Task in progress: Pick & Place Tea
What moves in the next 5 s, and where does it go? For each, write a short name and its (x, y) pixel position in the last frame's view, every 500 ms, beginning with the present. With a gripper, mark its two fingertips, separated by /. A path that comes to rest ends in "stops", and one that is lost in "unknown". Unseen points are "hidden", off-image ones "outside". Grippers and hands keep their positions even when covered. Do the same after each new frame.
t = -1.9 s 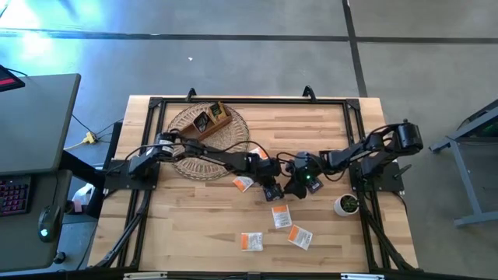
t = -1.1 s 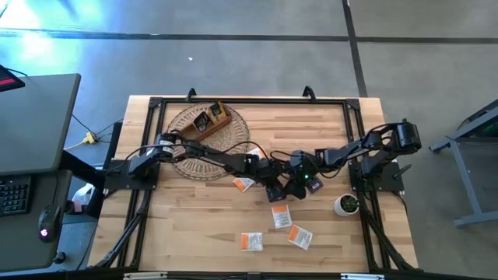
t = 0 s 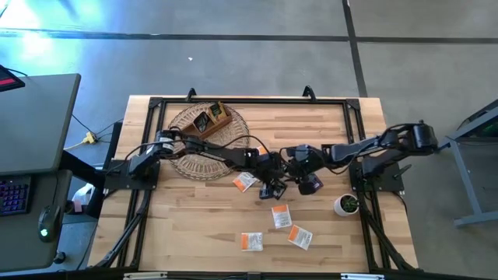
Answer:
robot's left gripper: (279, 178)/(278, 189) (276, 177)/(275, 188) (274, 182)/(274, 186) (276, 177)/(276, 177) (237, 148)/(237, 148) (202, 127)/(202, 127) (197, 123)/(197, 123) (199, 116)/(199, 116) (200, 117)/(203, 119) (200, 118)/(206, 122) (208, 120)/(213, 125)

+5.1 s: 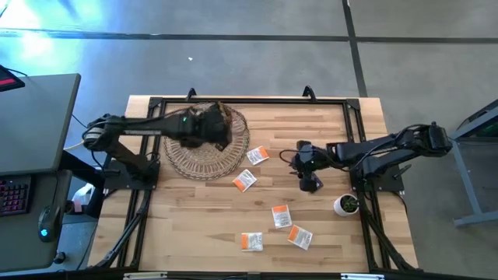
dark purple tea packet: (313, 184) (313, 184) (311, 181) (307, 177) (288, 180) (278, 177) (280, 176) (282, 180) (279, 178) (269, 174) (260, 170)
robot's left gripper: (210, 121)/(216, 126) (208, 134)/(214, 139) (209, 131)/(215, 136) (209, 131)/(215, 136) (223, 139)/(228, 145) (231, 148)/(235, 154) (267, 165)/(265, 172) (275, 171)/(272, 177) (279, 171)/(277, 179) (279, 172)/(278, 172) (270, 166)/(270, 166)
robot's right gripper: (289, 174)/(289, 167) (305, 183)/(306, 176) (311, 179)/(314, 172) (309, 174)/(310, 172) (282, 173)/(282, 173) (276, 176)/(276, 176) (279, 173)/(279, 173) (279, 175)/(279, 175) (277, 171)/(277, 171) (276, 166)/(275, 165) (276, 164)/(275, 158)

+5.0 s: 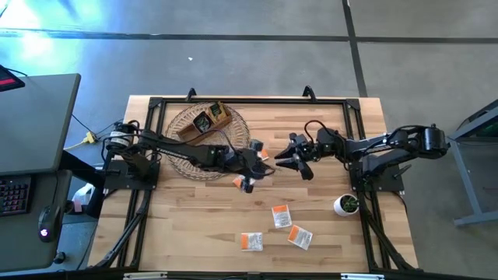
dark purple tea packet: (260, 170) hidden (220, 115) hidden hidden hidden hidden (219, 110) stops
robot's left gripper: (270, 166)/(270, 166) (240, 130)/(240, 130) (209, 120)/(209, 120) (208, 118)/(208, 118) (207, 122)/(207, 122) (210, 122)/(211, 124) (205, 111)/(208, 115) (235, 148)/(237, 153) (218, 153)/(221, 159) (245, 165)/(247, 170) (242, 175)/(243, 180)
robot's right gripper: (276, 164)/(275, 158) (280, 162)/(281, 155) (281, 162)/(282, 156) (281, 162)/(282, 156) (281, 162)/(282, 156) (281, 162)/(281, 155) (276, 159)/(276, 152) (275, 164)/(275, 158) (274, 168)/(274, 161) (267, 173)/(267, 167) (262, 178)/(261, 172)

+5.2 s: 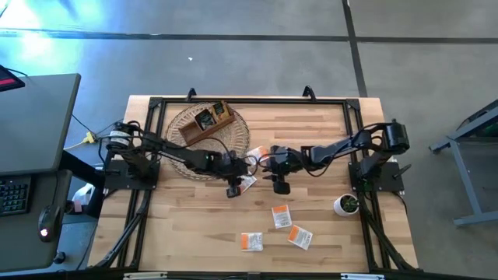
robot's left gripper: (244, 173)/(244, 179) (250, 167)/(251, 172) (255, 170)/(255, 176) (256, 172)/(255, 178) (250, 168)/(249, 178) (245, 172)/(245, 174) (239, 155)/(239, 155) (191, 125)/(191, 125) (187, 124)/(187, 124) (184, 122)/(188, 124) (213, 127)/(217, 130)
robot's right gripper: (263, 179)/(263, 173) (277, 173)/(276, 167) (281, 169)/(280, 163) stops

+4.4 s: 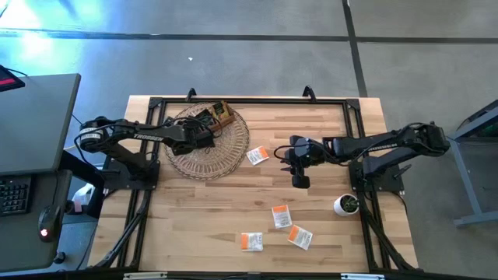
white and orange tea packet: (258, 156) (258, 156) (258, 156) (257, 156) (257, 158) (256, 162) (256, 166) (255, 170) (256, 170) (255, 174) (225, 159)
robot's left gripper: (185, 122)/(188, 124) (202, 125)/(206, 127) (243, 141)/(246, 145) (246, 164)/(249, 167) (248, 160)/(251, 163) (251, 162)/(254, 165) (254, 157)/(256, 160) (252, 159)/(255, 162) (252, 168)/(255, 171) (253, 171)/(254, 171) (224, 149)/(224, 149)
robot's right gripper: (281, 169)/(281, 163) (281, 169)/(281, 163) (279, 165)/(279, 159) (265, 160)/(266, 154) (266, 165)/(267, 160) (269, 174)/(269, 168) (270, 177)/(271, 172) (270, 177)/(271, 171) (270, 176)/(271, 171) (270, 176)/(271, 170) (277, 169)/(277, 162)

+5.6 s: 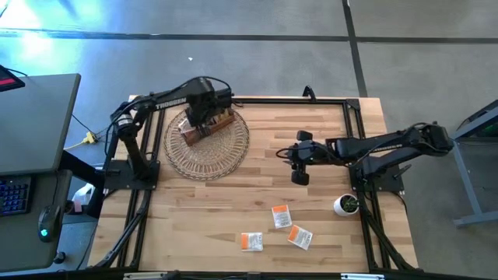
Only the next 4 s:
white and orange tea packet: (205, 124) (194, 124) (188, 125) (186, 126) hidden hidden hidden hidden hidden
robot's left gripper: (192, 122)/(192, 122) (186, 124)/(186, 124) (185, 115)/(186, 121) (195, 116)/(197, 121) (183, 116)/(188, 118) (185, 129)/(189, 132) (182, 128)/(186, 130) (177, 131)/(182, 133) (183, 135)/(183, 135)

